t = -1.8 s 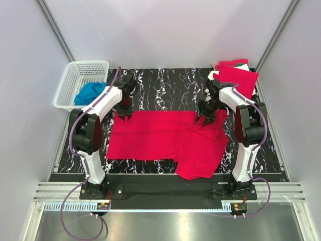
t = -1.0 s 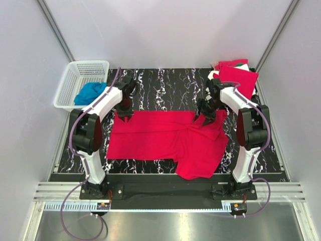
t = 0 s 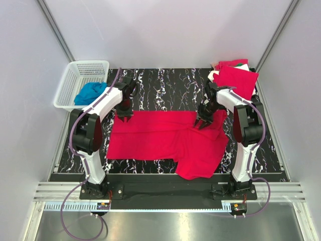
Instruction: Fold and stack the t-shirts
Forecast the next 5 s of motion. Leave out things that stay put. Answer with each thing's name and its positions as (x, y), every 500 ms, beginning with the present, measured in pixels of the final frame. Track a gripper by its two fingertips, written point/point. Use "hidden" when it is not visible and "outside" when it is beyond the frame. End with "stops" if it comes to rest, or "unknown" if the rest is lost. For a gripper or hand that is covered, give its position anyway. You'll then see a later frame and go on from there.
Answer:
robot's left gripper: (124, 121)/(126, 121) (124, 120)/(127, 120) (125, 120)/(127, 120) (124, 121)/(126, 121) (125, 120)/(127, 120) (131, 113)/(133, 113) (131, 114)/(133, 114) (132, 114)/(134, 114) (132, 115)/(134, 115) stops
robot's right gripper: (194, 127)/(199, 129) (197, 127)/(197, 127) (190, 133)/(190, 133) (187, 142)/(190, 143) (193, 120)/(194, 121) (201, 120)/(203, 121) (206, 121)/(207, 121) (208, 125)/(211, 127) (207, 127)/(213, 129) (210, 131)/(216, 134) (209, 135)/(214, 137)

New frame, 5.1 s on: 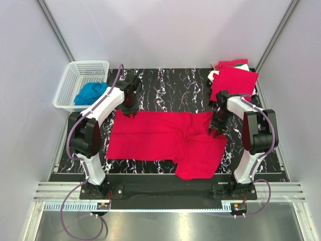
robot's right gripper: (210, 135)/(214, 137) (211, 135)/(212, 136) (212, 138)/(213, 138) (212, 133)/(216, 135) (210, 133)/(214, 135) (210, 133)/(215, 134) (211, 133)/(215, 135) (211, 135)/(214, 136) (212, 137)/(212, 137) (213, 140)/(213, 140) (212, 142)/(217, 144)

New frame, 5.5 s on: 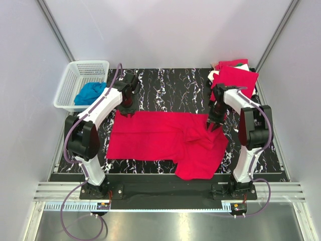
red t-shirt: (171, 140) (171, 140) (171, 140) (171, 140) (171, 140) (171, 140) (171, 140) (172, 139) (174, 137) (174, 133) (174, 132)
robot's left gripper: (128, 116)/(130, 116) (128, 116)/(131, 116) (128, 116)/(131, 116) (129, 115)/(131, 115) (130, 114)/(132, 114) (128, 115)/(130, 115) (127, 120)/(127, 120) (126, 119)/(126, 119) (124, 118)/(124, 118) (124, 110)/(124, 110) (122, 110)/(124, 109)
robot's right gripper: (208, 130)/(211, 131) (201, 132)/(204, 133) (200, 137)/(204, 137) (198, 140)/(201, 140) (199, 125)/(202, 126) (206, 119)/(208, 119) (210, 119)/(210, 119) (213, 118)/(213, 118) (214, 115)/(214, 115) (213, 110)/(213, 110) (211, 103)/(213, 104)

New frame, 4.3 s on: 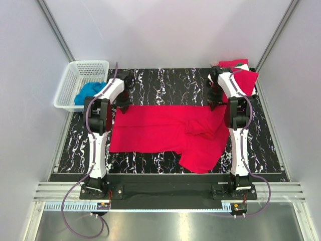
red t-shirt: (175, 133) (174, 132) (174, 131) (174, 131) (174, 131) (174, 131) (174, 131) (174, 131) (174, 131) (173, 128) (172, 125)
robot's left gripper: (123, 113)/(123, 113) (123, 110)/(124, 109) (120, 95)/(124, 94) (111, 133)/(117, 131) (111, 149)/(117, 145) (113, 149)/(119, 144) (127, 113)/(127, 113) (131, 107)/(131, 107) (128, 106)/(131, 106) (128, 108)/(128, 108) (122, 104)/(123, 103)
robot's right gripper: (213, 110)/(213, 110) (211, 107)/(212, 107) (215, 84)/(217, 85) (214, 138)/(218, 139) (212, 157)/(216, 159) (211, 154)/(215, 157) (208, 117)/(208, 117) (204, 106)/(205, 106) (206, 110)/(208, 111) (207, 109)/(207, 109) (204, 103)/(205, 103)

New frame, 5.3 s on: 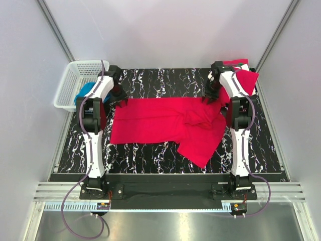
robot's left gripper: (122, 106)/(126, 104) (122, 104)/(127, 102) (120, 134)/(126, 131) (121, 140)/(126, 137) (121, 140)/(126, 137) (121, 137)/(126, 134) (120, 137)/(126, 134) (119, 137)/(124, 134) (118, 137)/(123, 134) (117, 137)/(123, 134) (114, 139)/(119, 135)
robot's right gripper: (203, 102)/(207, 104) (209, 95)/(214, 97) (206, 137)/(211, 139) (205, 159)/(210, 161) (202, 166)/(208, 169) (200, 163)/(205, 167) (201, 167)/(206, 171) (200, 166)/(205, 170) (200, 165)/(204, 168) (201, 166)/(201, 166) (201, 166)/(201, 166)

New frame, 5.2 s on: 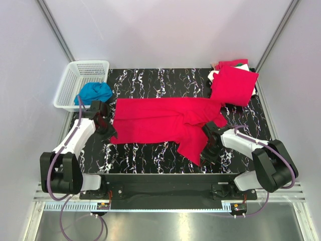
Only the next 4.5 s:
red t-shirt: (173, 125) (173, 125) (173, 125) (173, 124) (172, 124) (172, 122) (171, 120) (170, 118) (170, 116) (170, 115)
robot's left gripper: (110, 142)/(116, 138) (107, 148)/(112, 144) (108, 146)/(112, 143) (111, 143)/(111, 143) (111, 140)/(111, 140) (110, 136)/(110, 136) (108, 131)/(108, 131) (106, 129)/(106, 129) (105, 125)/(105, 125) (107, 120)/(107, 120)
robot's right gripper: (201, 166)/(201, 166) (201, 164)/(201, 164) (201, 164)/(201, 164) (201, 164)/(201, 164) (201, 158)/(201, 158) (203, 148)/(203, 148) (213, 136)/(213, 136) (216, 129)/(216, 129) (218, 125)/(218, 125) (216, 117)/(216, 117)

